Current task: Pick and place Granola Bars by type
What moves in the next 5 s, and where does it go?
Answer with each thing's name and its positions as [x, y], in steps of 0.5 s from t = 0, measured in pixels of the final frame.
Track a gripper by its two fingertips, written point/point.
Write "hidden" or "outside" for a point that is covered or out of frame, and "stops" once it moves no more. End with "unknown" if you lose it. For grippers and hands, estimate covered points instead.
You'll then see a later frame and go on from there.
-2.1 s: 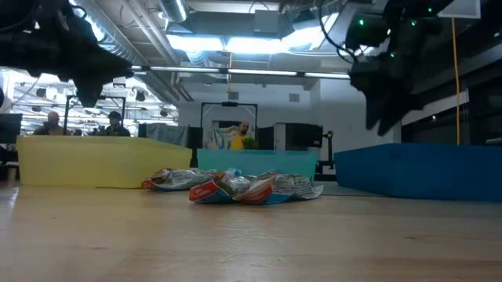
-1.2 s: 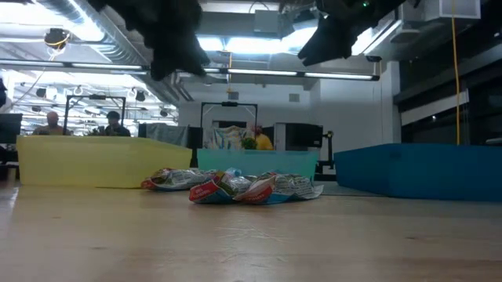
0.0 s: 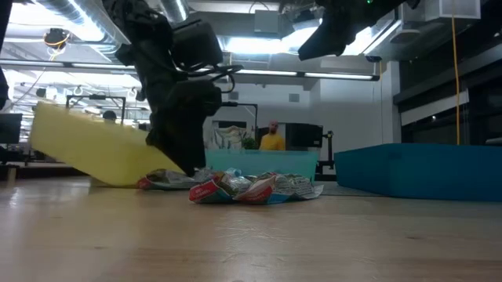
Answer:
crumpled granola bar wrapper: [177, 179] [177, 179] [178, 178] [180, 177] [182, 175] [193, 128] [191, 80] [137, 74] hidden hidden hidden
yellow plastic bin: [108, 147] [105, 158] [104, 162] stops
robot's left gripper: [193, 175]/[203, 169] [204, 156]/[213, 149] [200, 157]/[205, 155] [198, 179]/[203, 180] [199, 179]/[200, 179] [226, 114]/[226, 114] [193, 83]/[193, 83] [150, 80]/[150, 80] [136, 142]/[136, 142] [134, 141]/[135, 140] [195, 83]/[192, 79]

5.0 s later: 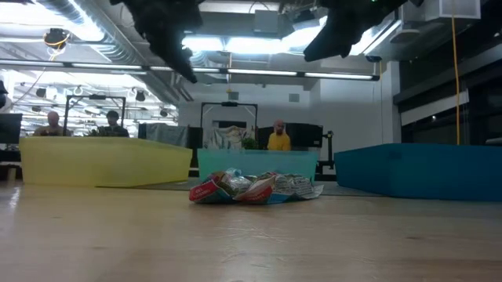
crumpled granola bar wrapper: [231, 180] [231, 180] [231, 180] [233, 181] [233, 124] [222, 63] [182, 53] [128, 104] hidden hidden hidden
robot's left gripper: [195, 83]/[192, 79] [229, 116]/[217, 119] [234, 169]/[212, 174] [245, 176]/[227, 183] [219, 151]/[218, 151] [237, 48]/[237, 48] [188, 48]/[188, 48] [140, 103]/[140, 102] [117, 155]/[118, 155] [145, 122]/[151, 116] [193, 46]/[181, 39]
robot's right gripper: [303, 54]/[303, 59] [321, 40]/[321, 47] [326, 44]/[326, 52] stops

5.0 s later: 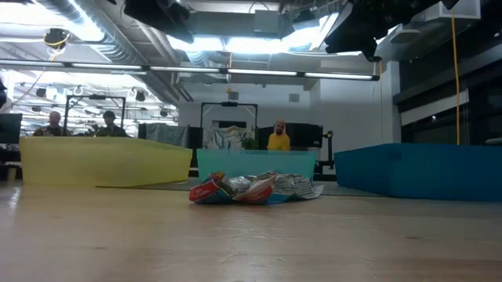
crumpled granola bar wrapper: [229, 190] [229, 190] [229, 190] [232, 188] [234, 187] [237, 175] [241, 118] [246, 60] [210, 86] [175, 111] [140, 137]
crumpled granola bar wrapper: [278, 189] [278, 189] [278, 189] [285, 188] [292, 187] [301, 186] [314, 190] [328, 193] stops
robot's left gripper: [193, 46]/[181, 39] [232, 70]/[216, 70] [233, 122]/[229, 112] [231, 174]/[232, 169] [238, 203]/[249, 202] [254, 190]/[255, 190] [256, 85]/[256, 85] [250, 64]/[250, 64] [206, 62]/[206, 62] [173, 59]/[173, 59] [140, 137]/[140, 137]
robot's right gripper: [325, 42]/[325, 50] [325, 42]/[325, 50] [331, 29]/[327, 40] [332, 29]/[328, 39] [333, 26]/[328, 37] [343, 12]/[334, 25] [343, 13]/[334, 24] [343, 13]/[333, 24] [344, 15]/[334, 26] stops

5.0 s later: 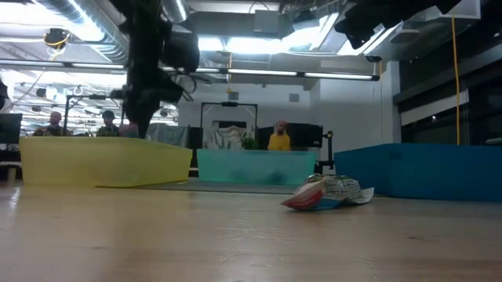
crumpled granola bar wrapper: [328, 193] [328, 193] [328, 193] [328, 193] [328, 193] [328, 193] [328, 193] [328, 193] [319, 188] [289, 103] [253, 26]
robot's left gripper: [140, 137]/[140, 137] [125, 150]/[126, 151] [146, 122]/[154, 121] [238, 33]/[244, 21] [306, 16]/outside [314, 103]/[321, 87] [318, 173]/[335, 160] [324, 183]/[344, 174] [321, 198]/[334, 194] [290, 102]/[291, 100] [262, 33]/[263, 32]

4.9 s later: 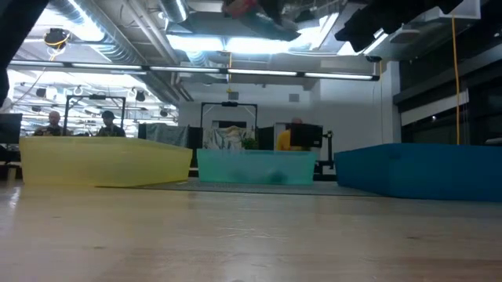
crumpled granola bar wrapper: [262, 19] [217, 57] [171, 94] hidden hidden hidden hidden hidden hidden hidden hidden
robot's left gripper: [272, 34]/[273, 33] [208, 36]/[209, 35] [169, 88]/[170, 88] [157, 151]/[158, 151] [165, 110]/[173, 106] outside [126, 8]/[126, 8] [133, 30]/[132, 30] [136, 72]/[136, 72] stops
robot's right gripper: [345, 26]/[336, 36] [345, 27]/[335, 36] [344, 31]/[334, 36] [339, 39]/[331, 44] [336, 45]/[329, 49] [327, 44]/[323, 47] [323, 39]/[320, 43] [323, 41]/[320, 45] [323, 16]/[320, 19] [364, 21]/[364, 21] [407, 3]/[407, 3]

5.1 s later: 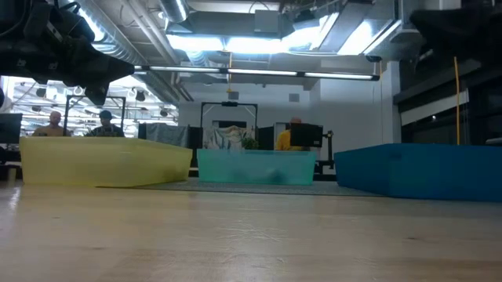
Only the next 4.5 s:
robot's right gripper: [412, 14]/[412, 14] [426, 42]/[426, 42] [416, 56]/[414, 58] [411, 63]/[409, 64] stops

